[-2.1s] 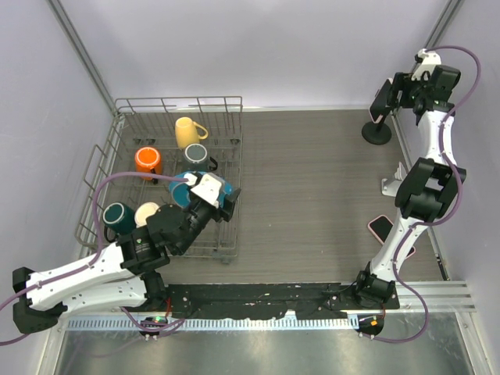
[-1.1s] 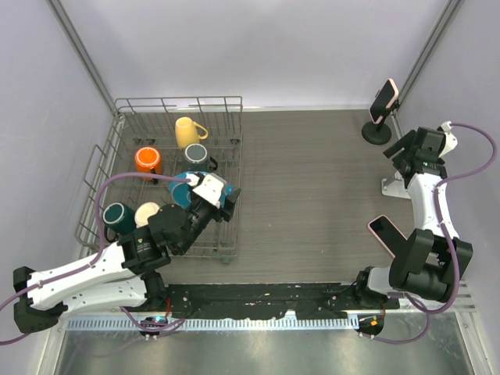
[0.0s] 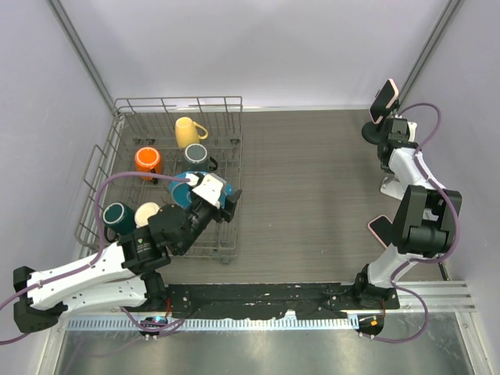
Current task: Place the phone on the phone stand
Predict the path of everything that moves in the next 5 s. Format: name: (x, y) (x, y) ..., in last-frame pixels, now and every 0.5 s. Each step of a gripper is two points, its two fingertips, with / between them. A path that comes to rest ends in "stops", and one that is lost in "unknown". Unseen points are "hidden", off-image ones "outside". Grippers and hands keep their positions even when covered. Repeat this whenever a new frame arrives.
white folding phone stand: (395, 180) (346, 174) (298, 204) (297, 205) (297, 205) (299, 206) (312, 212) (332, 214) stops
robot's right gripper: (398, 173)/(402, 173) (350, 162)/(350, 162) (294, 193)/(298, 189) (291, 200)/(307, 187) (268, 187)/(274, 187) (273, 198)/(278, 198) (316, 203)/(322, 203) (303, 196)/(321, 199) (335, 174)/(338, 199) (339, 189)/(333, 216) (340, 192)/(336, 205)

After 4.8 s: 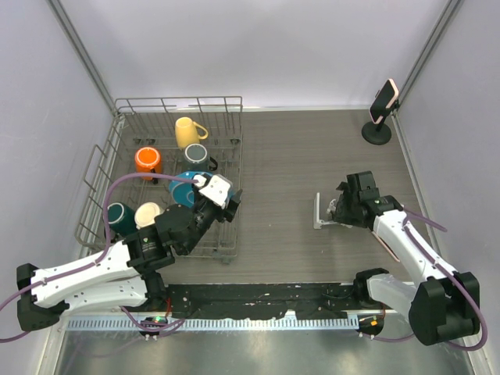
white folding phone stand: (332, 214) (332, 214) (332, 214) (331, 215) (339, 201) (365, 171) (379, 153) (380, 147) (383, 145) (380, 149) (383, 153)
robot's right gripper: (338, 191)/(333, 211) (342, 193)/(338, 209) (342, 201)/(339, 213) (338, 210)/(337, 216) (343, 199)/(343, 200) (364, 159)/(365, 159) (383, 152)/(383, 152) (380, 145)/(380, 145) (383, 141)/(384, 141) (380, 144)/(387, 147) (384, 148)/(393, 153)

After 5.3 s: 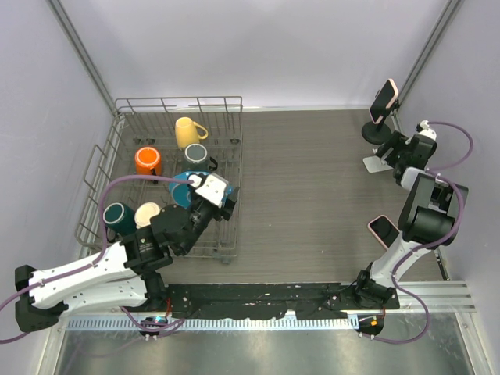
black phone in pink case: (390, 237) (390, 237) (390, 237) (371, 232) (340, 226) (333, 225) (327, 225) (308, 225) (298, 226) stops
robot's left gripper: (217, 174)/(238, 186) (218, 174)/(239, 187) (215, 172)/(244, 191) stops
robot's right gripper: (381, 149)/(400, 160) (396, 165)/(410, 185) (418, 233)/(422, 259) (392, 229)/(401, 254) (330, 209)/(353, 221) (349, 202)/(370, 218) (336, 211)/(358, 225) (287, 237)/(310, 244) (284, 207)/(309, 204) (283, 222)/(304, 212) (284, 225)/(305, 214)

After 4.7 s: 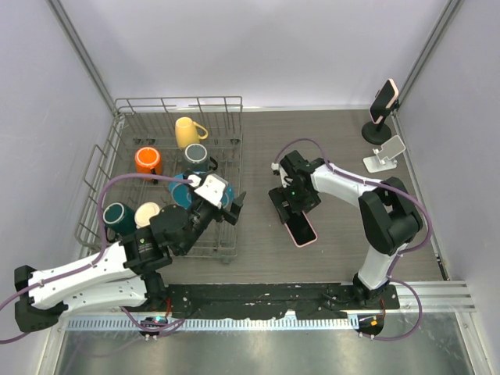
black phone in pink case: (298, 226) (298, 226) (297, 228) (306, 218) (323, 188) (359, 152) (391, 136) (390, 137) (394, 141) (398, 134) (401, 139)
robot's right gripper: (283, 223)/(304, 212) (282, 226)/(305, 216) (284, 226)/(304, 220) (296, 212)/(317, 216) (314, 182)/(331, 195) (362, 136)/(371, 156) (390, 126)/(395, 147) (386, 134)/(394, 151) (391, 129)/(404, 146) (391, 123)/(405, 139) (398, 130)/(410, 147)

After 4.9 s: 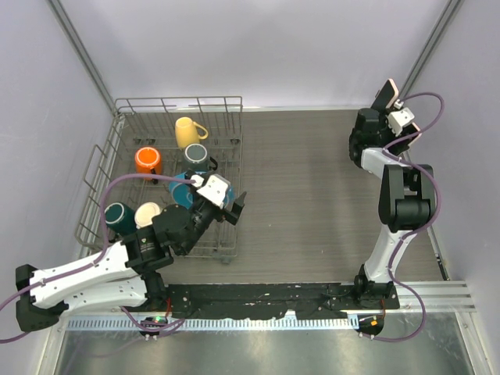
robot's left gripper: (216, 172)/(245, 191) (217, 173)/(246, 192) (218, 173)/(247, 192) (218, 173)/(247, 192) (218, 173)/(247, 192) (218, 173)/(247, 192) (217, 173)/(246, 192) (217, 173)/(246, 192) (217, 173)/(247, 192) (218, 173)/(247, 192) (222, 157)/(252, 177)
robot's right gripper: (397, 130)/(409, 146) (399, 130)/(411, 147) (397, 131)/(408, 148) (395, 131)/(406, 148) (394, 132)/(405, 149) (389, 128)/(403, 145) (388, 129)/(404, 144) (391, 132)/(407, 148) (399, 125)/(418, 141) (330, 137)/(355, 142) (367, 146)/(392, 152)

